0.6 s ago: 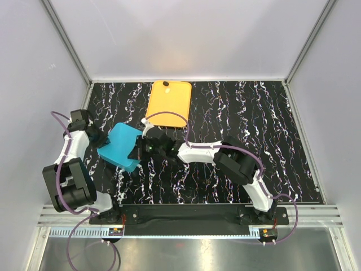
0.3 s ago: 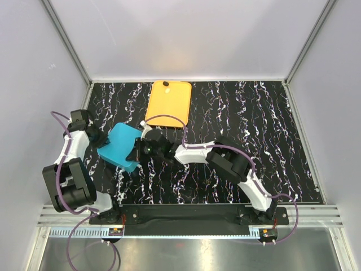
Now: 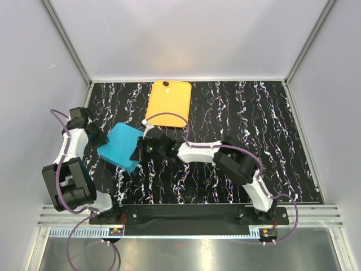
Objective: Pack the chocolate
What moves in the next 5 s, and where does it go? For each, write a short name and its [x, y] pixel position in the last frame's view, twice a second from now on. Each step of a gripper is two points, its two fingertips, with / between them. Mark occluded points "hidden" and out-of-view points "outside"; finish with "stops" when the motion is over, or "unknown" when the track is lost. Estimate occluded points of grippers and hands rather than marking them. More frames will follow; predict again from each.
teal box with lid: [122, 147] [124, 147] [123, 150] [117, 158] [110, 166] [110, 166] [110, 166] [110, 166] [109, 165] [107, 163] [107, 163]
robot's left gripper: [106, 142]/[108, 140] [115, 125]/[133, 119] [144, 133]/[161, 130] [137, 133]/[154, 129] [125, 137]/[142, 132] [123, 143]/[125, 143] [130, 162]/[130, 162] [141, 148]/[141, 148] [134, 168]/[134, 168] [137, 146]/[138, 146] [141, 126]/[159, 130]
robot's right gripper: [132, 158]/[132, 158] [156, 143]/[173, 140] [204, 150]/[221, 148] [206, 154]/[224, 153] [204, 155]/[222, 154] [203, 158]/[220, 157] [207, 160]/[223, 159] [211, 159]/[227, 157] [210, 159]/[226, 158] [217, 160]/[233, 159] [226, 154]/[244, 155]

